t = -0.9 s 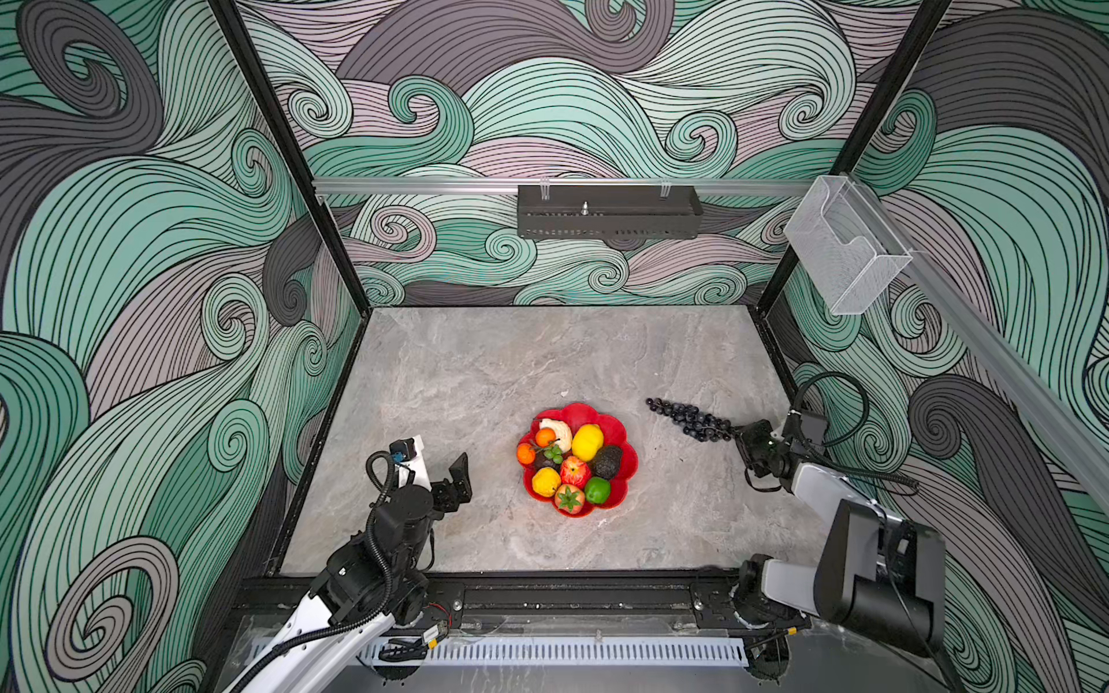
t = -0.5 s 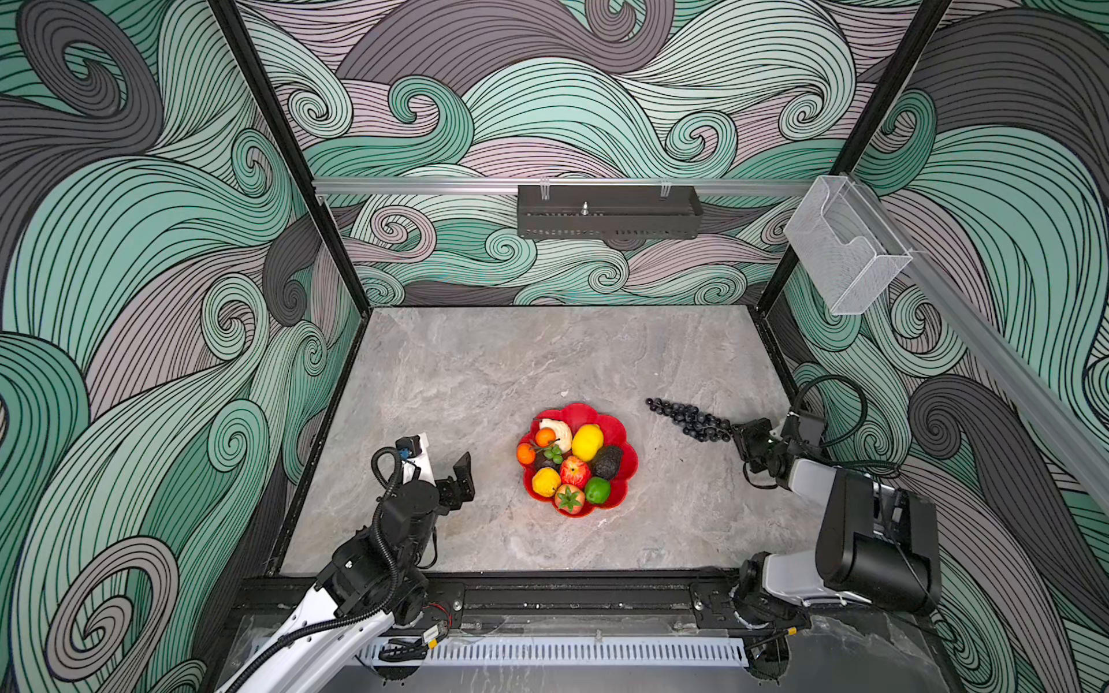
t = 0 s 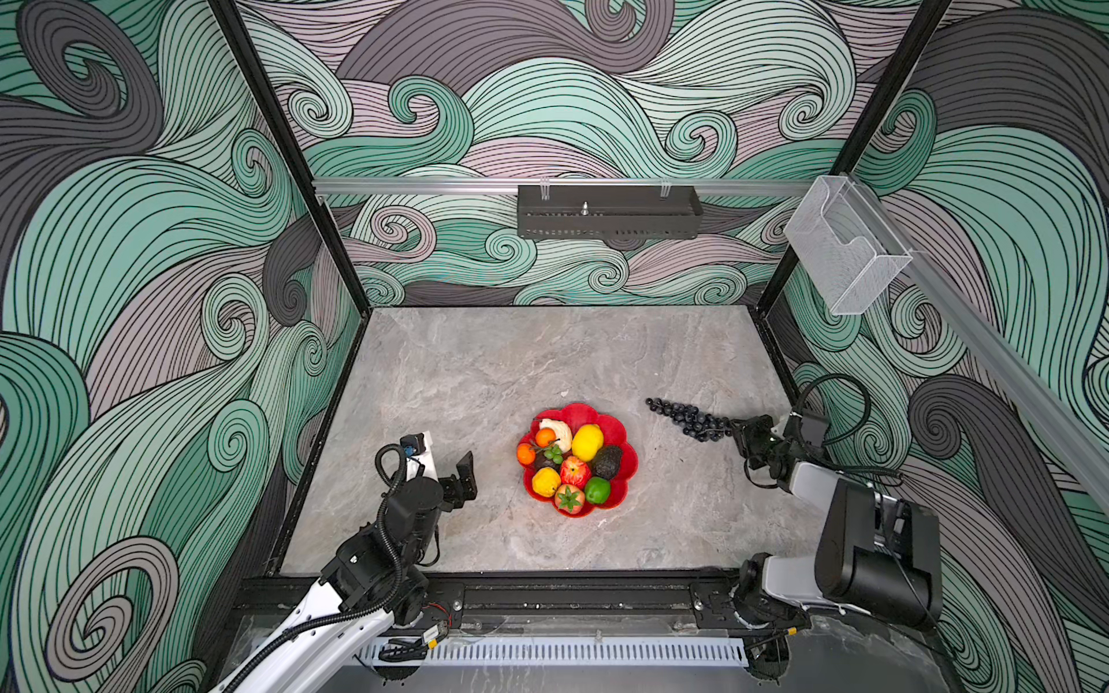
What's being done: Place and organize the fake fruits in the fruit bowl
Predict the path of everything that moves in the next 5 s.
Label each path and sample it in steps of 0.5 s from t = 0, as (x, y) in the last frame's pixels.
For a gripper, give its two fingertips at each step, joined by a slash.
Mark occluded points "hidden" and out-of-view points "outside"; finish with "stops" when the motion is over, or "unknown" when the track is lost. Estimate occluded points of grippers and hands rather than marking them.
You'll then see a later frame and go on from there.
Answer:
bunch of dark grapes: (691, 419) (691, 419) (693, 410) (694, 401) (686, 402) (662, 420) (639, 438) (629, 438) (622, 432) (612, 423) (605, 424)
robot's right gripper: (731, 420)/(733, 428) (726, 424)/(726, 424) (722, 424)/(722, 425) (715, 402)/(715, 402) (683, 380)/(683, 380) (650, 407)/(651, 407) (645, 422)/(645, 422) (636, 424)/(637, 424) (629, 404)/(629, 404) (609, 395)/(610, 395) (582, 398)/(583, 398)

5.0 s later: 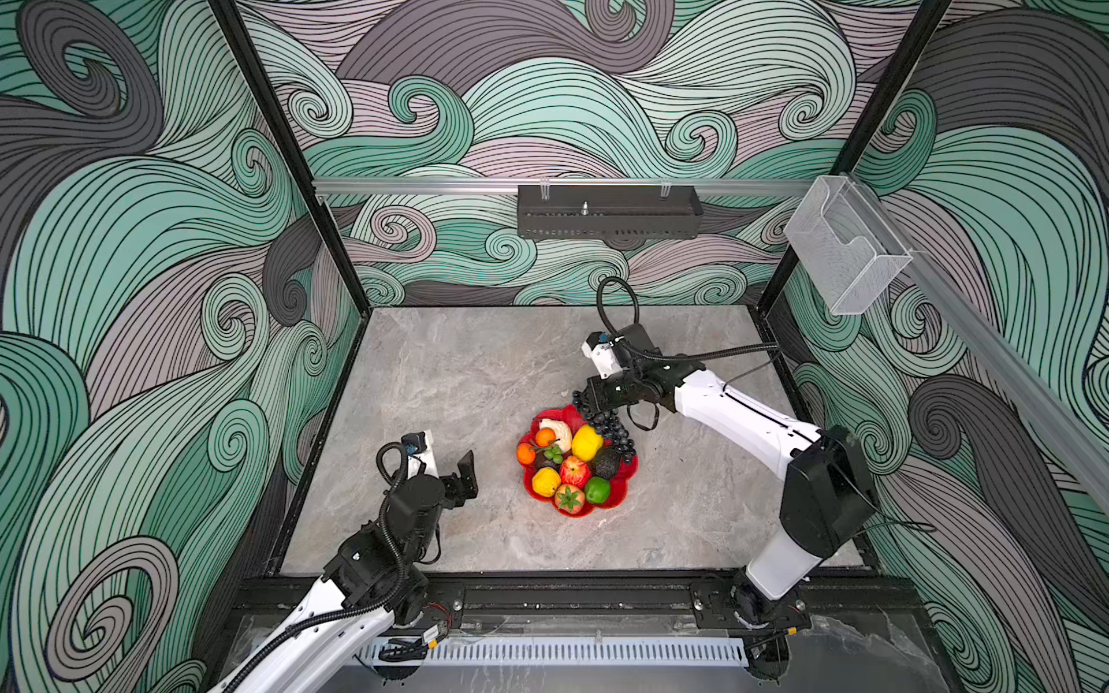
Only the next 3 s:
robot's left gripper: (426, 459)/(472, 454) (426, 459)/(472, 454) (426, 459)/(472, 454) (414, 460)/(461, 450) (371, 437)/(417, 414) (379, 422)/(421, 407) (399, 406)/(440, 399)
robot's right gripper: (582, 398)/(583, 398) (570, 409)/(572, 409) (567, 410)/(575, 408) (629, 376)/(650, 372) (698, 404)/(731, 407) (691, 396)/(734, 397) (686, 399)/(727, 399)

